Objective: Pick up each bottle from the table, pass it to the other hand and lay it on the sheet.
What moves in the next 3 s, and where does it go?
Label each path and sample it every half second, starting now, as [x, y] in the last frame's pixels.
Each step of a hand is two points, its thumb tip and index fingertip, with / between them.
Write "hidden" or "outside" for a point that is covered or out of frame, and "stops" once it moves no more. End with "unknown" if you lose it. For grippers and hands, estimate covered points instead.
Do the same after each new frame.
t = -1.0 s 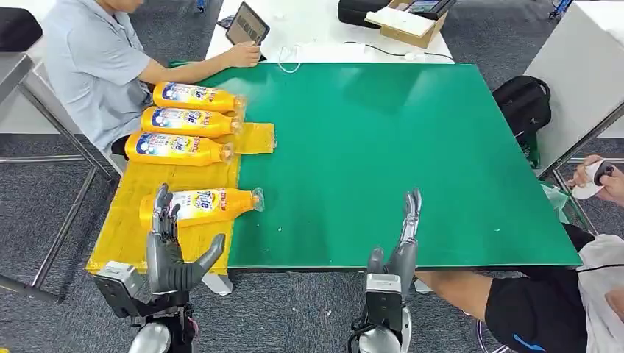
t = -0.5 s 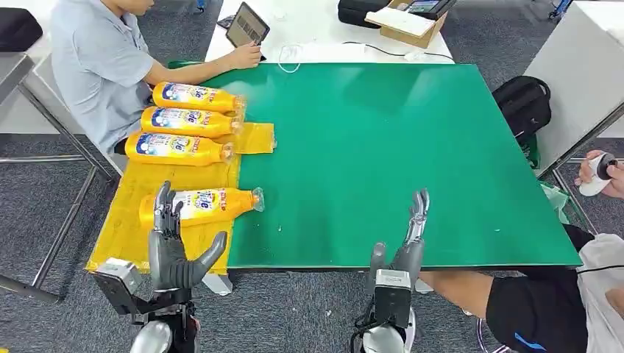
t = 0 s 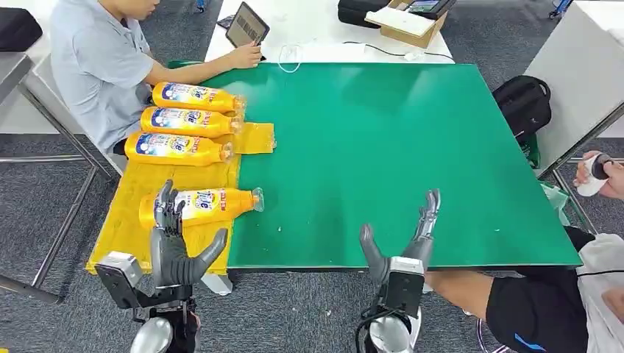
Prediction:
left robot hand: [224, 230]/[170, 181] [225, 232]/[172, 184] [227, 234]/[173, 187] [227, 236]/[175, 190] [227, 239]/[175, 193] [228, 241]/[175, 194] [215, 245]/[160, 200]
right robot hand: [367, 227]/[430, 194] [365, 228]/[430, 196] [364, 229]/[429, 199] [363, 230]/[429, 201] [363, 231]/[429, 203] [364, 233]/[429, 204] [352, 230]/[417, 199]

